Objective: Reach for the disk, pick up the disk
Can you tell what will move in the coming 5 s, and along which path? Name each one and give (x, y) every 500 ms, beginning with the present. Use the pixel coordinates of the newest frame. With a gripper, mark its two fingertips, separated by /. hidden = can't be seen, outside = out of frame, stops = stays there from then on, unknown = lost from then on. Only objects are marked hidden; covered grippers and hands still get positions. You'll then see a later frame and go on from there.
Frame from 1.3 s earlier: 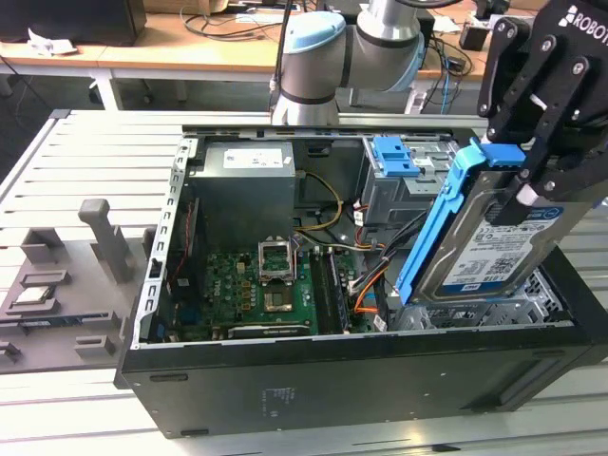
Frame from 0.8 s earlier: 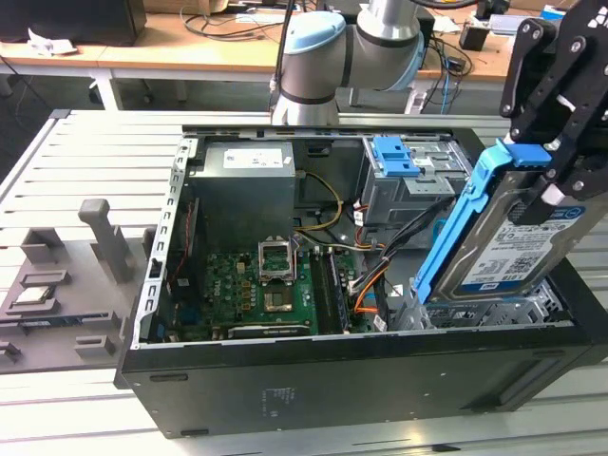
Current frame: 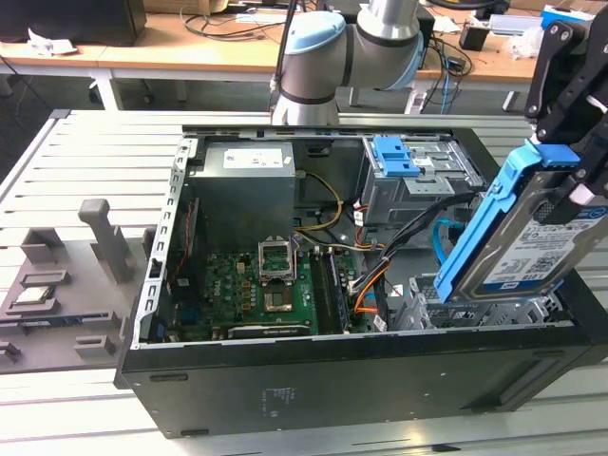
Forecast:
hard disk in blue caddy: (542, 225) (545, 229) (547, 234) (539, 226) (535, 222) (532, 221) (530, 224) (529, 226) (525, 224) (521, 222) (519, 220)
gripper: (532, 195)/(553, 223) (538, 197)/(559, 224) (533, 205)/(554, 232) (525, 197)/(544, 223) (520, 192)/(538, 217) (517, 194)/(535, 219) (515, 198)/(533, 223) (514, 200)/(532, 225) (513, 199)/(530, 223) (505, 195)/(521, 219) (504, 194)/(520, 218)

